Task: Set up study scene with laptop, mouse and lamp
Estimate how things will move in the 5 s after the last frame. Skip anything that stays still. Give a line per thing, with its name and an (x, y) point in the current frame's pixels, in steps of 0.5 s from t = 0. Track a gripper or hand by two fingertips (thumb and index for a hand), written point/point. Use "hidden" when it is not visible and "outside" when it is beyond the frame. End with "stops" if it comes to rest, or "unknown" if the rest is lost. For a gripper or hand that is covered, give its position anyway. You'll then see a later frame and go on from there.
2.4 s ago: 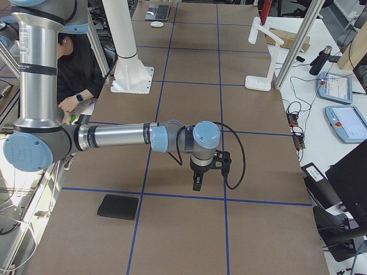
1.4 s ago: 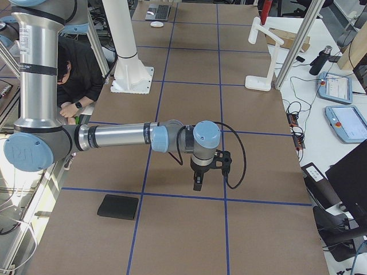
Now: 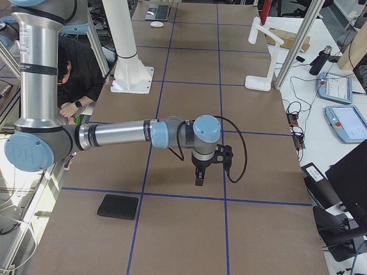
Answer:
grey laptop: (161, 10) (161, 10) (161, 10) (161, 10) (161, 10) (161, 10) (161, 10) (165, 9) (170, 8) (175, 9) (184, 17)
robot's right gripper: (200, 163)/(199, 182) (201, 157)/(200, 176) (201, 157)/(200, 176) (202, 156)/(201, 176) (202, 155)/(201, 175) (203, 153)/(202, 173) (202, 149)/(202, 168) stops

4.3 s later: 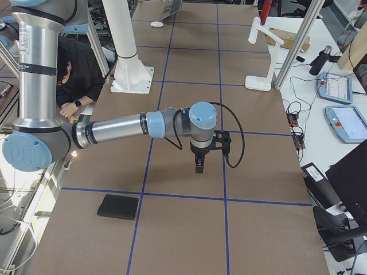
grey laptop: (173, 7) (181, 15) (190, 22) (199, 30) (204, 40) (204, 49) (203, 56) (207, 59) (210, 61) (213, 62) (215, 62)
robot's left gripper: outside outside outside (212, 0)/(213, 0) (216, 12)/(216, 12) (217, 23)/(218, 23) (218, 31)/(218, 31) (224, 37)/(225, 37) (228, 40)/(228, 40) (231, 42)/(231, 42) (233, 43)/(234, 43)

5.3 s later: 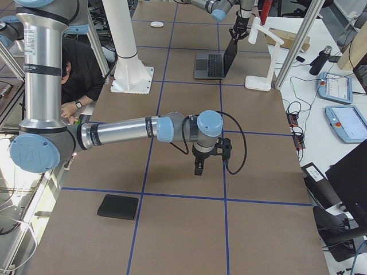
human hand on the right: (61, 106)/(60, 114) (61, 106)/(60, 114) (60, 106)/(59, 114) (59, 106)/(59, 113) (59, 105)/(58, 113) (61, 103)/(61, 109) (64, 100)/(64, 105) outside outside outside outside
robot's left gripper: (234, 43)/(234, 44) (230, 42)/(241, 44) (232, 33)/(245, 35) (224, 24)/(236, 26) (217, 20)/(226, 23) (210, 15)/(216, 20) (207, 13)/(211, 18) stops
robot's right gripper: (199, 153)/(197, 171) (201, 153)/(199, 171) (203, 152)/(201, 171) (200, 153)/(198, 172) (177, 164)/(179, 184) (161, 180)/(167, 199) (150, 188)/(156, 207) (141, 190)/(146, 208) (135, 192)/(140, 210) (132, 195)/(137, 213) (129, 197)/(134, 214)

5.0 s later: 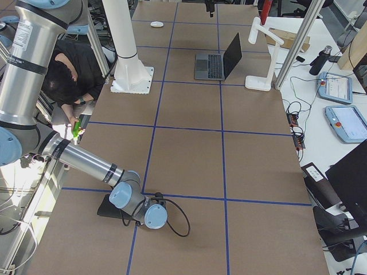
black mouse pad: (118, 207) (114, 205) (117, 202) (132, 184) (150, 163) (172, 142) (178, 122) (181, 114) (184, 110) (187, 105) (192, 106)
human hand on the left: (78, 121)/(73, 130) (78, 121)/(73, 130) (78, 121)/(73, 130) (78, 121)/(74, 129) (79, 120)/(75, 128) (79, 119)/(76, 128) outside outside outside (84, 122)/(78, 133) (86, 122)/(81, 130)
robot's right gripper: (129, 197)/(134, 214) (129, 202)/(131, 209) (132, 202)/(132, 202) (146, 178)/(146, 178) (163, 154)/(163, 154) (181, 133)/(181, 133) (188, 112)/(188, 112) (184, 94)/(184, 94) (188, 89)/(187, 89) (192, 97)/(192, 97) (203, 99)/(203, 99)

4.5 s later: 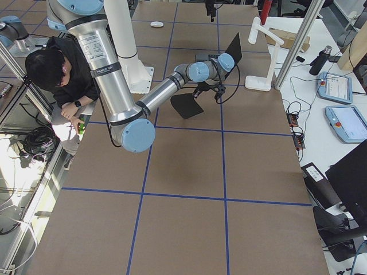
black mouse pad: (186, 105) (191, 106) (196, 106) (198, 101) (200, 98) (201, 96) stops
human hand on the left: (84, 122)/(78, 133) (86, 122)/(81, 130) stops
robot's left gripper: (207, 15)/(211, 21) (208, 15)/(211, 21) (208, 16)/(212, 22) (209, 18)/(213, 24) (209, 19)/(213, 24) (209, 19)/(213, 25) (209, 19)/(213, 25) (209, 19)/(213, 25) (208, 18)/(211, 24) (199, 15)/(201, 21) (186, 12)/(188, 16)
robot's right gripper: (192, 97)/(192, 97) (203, 99)/(203, 99) (207, 96)/(207, 96) (207, 91)/(207, 92) (210, 89)/(210, 89) (211, 88)/(211, 88) (214, 86)/(214, 88) (223, 78)/(222, 88) (231, 74)/(230, 86) (233, 88)/(232, 101) (228, 101)/(226, 115)

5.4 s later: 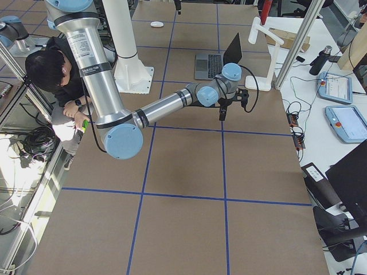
robot's left gripper: (176, 10)/(178, 14) (166, 7)/(168, 12) (160, 10)/(160, 16) (158, 16)/(158, 21) (157, 17)/(156, 23) (157, 18)/(156, 24) (157, 20)/(155, 25) (156, 20)/(154, 25) stops
robot's right gripper: (222, 106)/(221, 120) (219, 111)/(218, 124) (217, 113)/(216, 126) (217, 113)/(216, 126) stops

